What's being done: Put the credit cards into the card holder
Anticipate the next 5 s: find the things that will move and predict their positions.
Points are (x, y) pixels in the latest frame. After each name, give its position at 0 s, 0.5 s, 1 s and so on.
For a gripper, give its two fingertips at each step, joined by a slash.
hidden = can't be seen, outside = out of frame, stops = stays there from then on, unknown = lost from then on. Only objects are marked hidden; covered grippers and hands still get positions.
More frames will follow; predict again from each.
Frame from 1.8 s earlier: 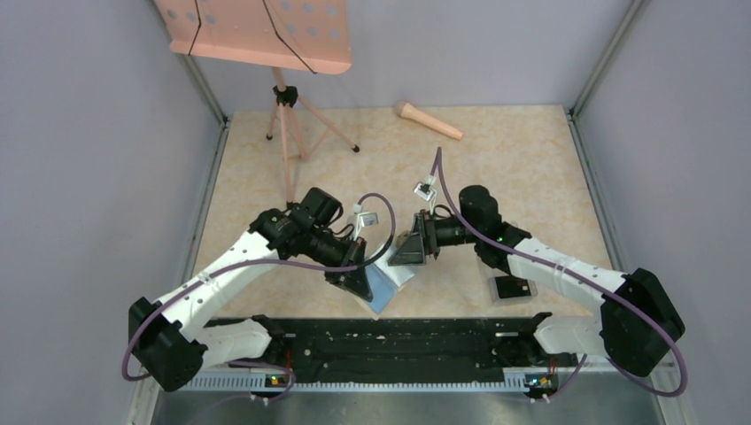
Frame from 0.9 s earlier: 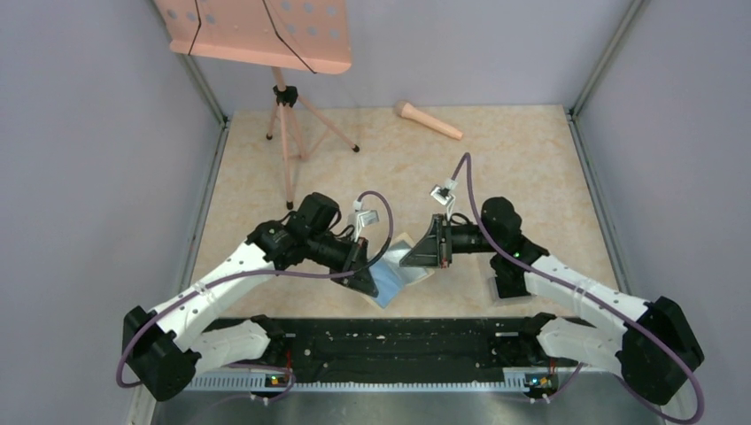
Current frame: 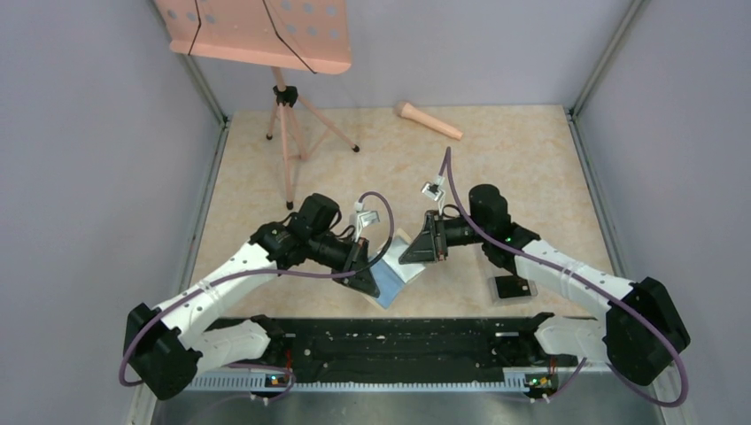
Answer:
blue card holder: (394, 270) (424, 249) (473, 216) (522, 221) (530, 225) (523, 227) (508, 228) (492, 229) (483, 230) (479, 233) (474, 236)
clear plastic box: (508, 265) (508, 265) (508, 265) (508, 265) (508, 265) (484, 263) (442, 255) (406, 255) stops
black credit card: (512, 286) (512, 286) (512, 286) (512, 286) (512, 286) (482, 284) (441, 279) (407, 279) (397, 283) (397, 283) (405, 279)
robot's left gripper: (379, 293)/(379, 293) (373, 275)/(386, 279) (414, 256)/(431, 253) (464, 244)/(481, 241) (475, 235)/(485, 233) (471, 231)/(471, 231) (435, 222)/(435, 222) (377, 228)/(381, 228) (361, 232)/(381, 239) (368, 228)/(384, 239) (381, 224)/(390, 231)
robot's right gripper: (399, 258)/(400, 256) (408, 243)/(408, 243) (479, 213)/(480, 214) (543, 219)/(543, 219) (537, 222)/(537, 223) (529, 225)/(529, 225) (515, 227)/(516, 227) (493, 227)/(494, 227) (488, 225)/(488, 226) (484, 230)/(484, 230) (480, 231)/(480, 232)

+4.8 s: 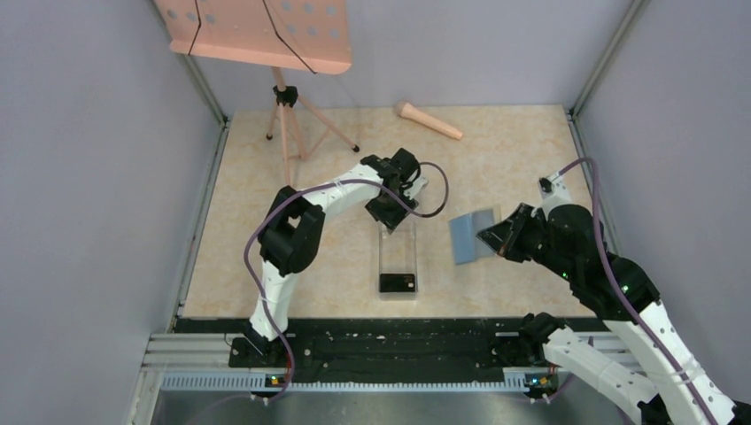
blue card holder: (475, 235) (471, 237) (454, 233) (446, 252) (437, 271) (434, 284) stops
clear plastic box: (397, 261) (413, 256) (392, 241) (380, 238) (369, 235) stops
black credit card: (397, 283) (421, 272) (414, 246) (403, 239) (392, 233) stops
robot's left gripper: (378, 220)/(390, 231) (381, 229)/(383, 231) (354, 240)/(354, 240) (327, 248)/(327, 248) (312, 238)/(333, 235) (330, 230)/(354, 227) (361, 252)/(385, 252) (378, 262)/(399, 259) (378, 252)/(401, 249) (370, 228)/(392, 224) (369, 223)/(380, 219)
robot's right gripper: (481, 231)/(481, 231) (475, 233)/(476, 233) (459, 229)/(459, 229) (436, 243)/(437, 243) (437, 267)/(437, 267) (437, 270)/(458, 278) (445, 253)/(475, 260) (440, 261)/(446, 262) (459, 285)/(461, 286) (446, 273)/(453, 275) (408, 235)/(421, 240)

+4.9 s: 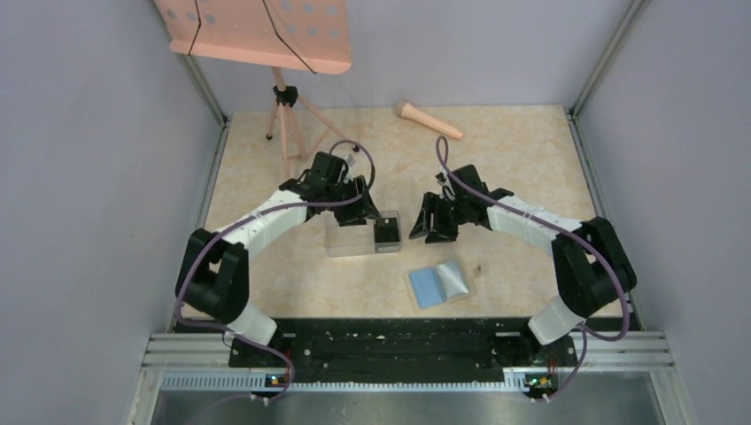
robot's left gripper: (366, 222)/(380, 217) (372, 230)/(382, 226) (379, 236)/(387, 234) (371, 236)/(384, 233) (379, 234)/(381, 233) (380, 233)/(380, 233) (380, 231)/(380, 231) (391, 223)/(396, 222) (393, 227)/(393, 227) (386, 211)/(386, 211) (399, 239)/(399, 239)
robot's right gripper: (412, 236)/(426, 240) (400, 231)/(408, 234) (398, 230)/(404, 232) (397, 230)/(402, 233) (397, 231)/(401, 233) (397, 231)/(401, 233) (398, 232)/(401, 233) (398, 232)/(401, 233) (398, 232)/(401, 233) (397, 207)/(414, 212) (411, 234)/(417, 237)

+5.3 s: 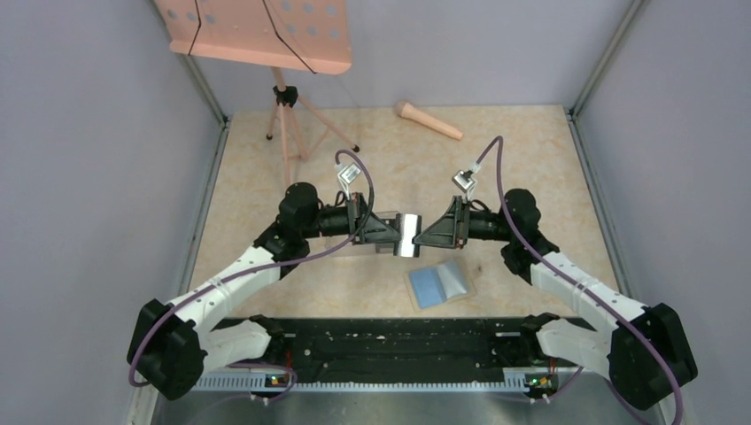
black credit card: (408, 236) (410, 241) (424, 256) (445, 274) (446, 273) (443, 280) (446, 272) (447, 267) (445, 273) (444, 281) (442, 290)
robot's left gripper: (401, 235)/(401, 235) (403, 240)/(404, 239) (383, 266)/(393, 261) (381, 298)/(390, 294) (393, 296)/(400, 294) (403, 294)/(408, 292) (403, 294)/(408, 292) (406, 294)/(410, 293) (407, 294)/(411, 293) (407, 294)/(411, 293) (406, 288)/(409, 287)
robot's right gripper: (414, 237)/(415, 238) (414, 237)/(414, 237) (428, 255)/(428, 255) (451, 271)/(451, 271) (450, 271)/(451, 271) (447, 284)/(447, 284) (449, 271)/(450, 271) (452, 264)/(452, 264) (450, 273)/(450, 274) (450, 281)/(450, 282) (446, 292)/(447, 292)

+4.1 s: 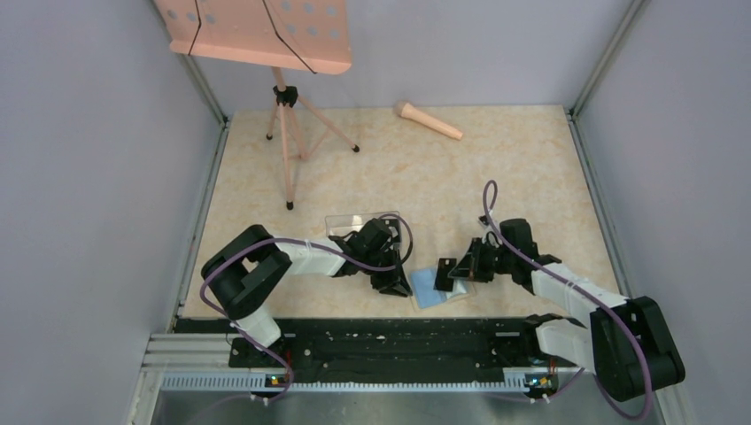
black credit card: (445, 275) (443, 284) (442, 293) (437, 295) (423, 291) stops
robot's left gripper: (407, 294)/(411, 293) (407, 292)/(410, 291) (406, 288)/(409, 287) (407, 288)/(408, 288) (404, 289)/(404, 289) (393, 289)/(393, 289) (389, 287)/(391, 286) (398, 289)/(404, 287) (408, 284)/(416, 282) stops
robot's right gripper: (450, 274)/(450, 274) (449, 284)/(449, 284) (445, 294)/(445, 294) (442, 294)/(442, 294) (426, 290)/(427, 290) (413, 285)/(426, 288) (420, 288)/(428, 290) (415, 287)/(429, 290) (424, 287)/(429, 288) (425, 294)/(425, 294) (426, 294)/(426, 294)

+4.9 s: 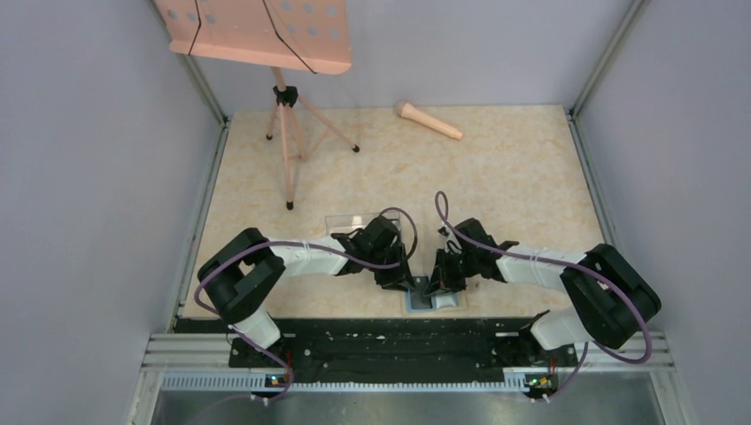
robot's left gripper: (409, 289)/(416, 287) (413, 284)/(420, 283) (417, 283)/(427, 283) (415, 284)/(427, 285) (413, 286)/(426, 288) (413, 288)/(424, 290) (420, 284)/(428, 285) (430, 285)/(431, 285) (415, 281)/(415, 281) (425, 281)/(435, 282) (430, 285)/(440, 286)
robot's right gripper: (425, 294)/(425, 294) (431, 287)/(432, 287) (435, 283)/(436, 283) (438, 285)/(439, 285) (437, 285)/(438, 285) (436, 292)/(436, 292) (436, 292)/(436, 292) (437, 282)/(438, 282) (439, 276)/(440, 276) (443, 273)/(444, 273) (447, 268)/(448, 268)

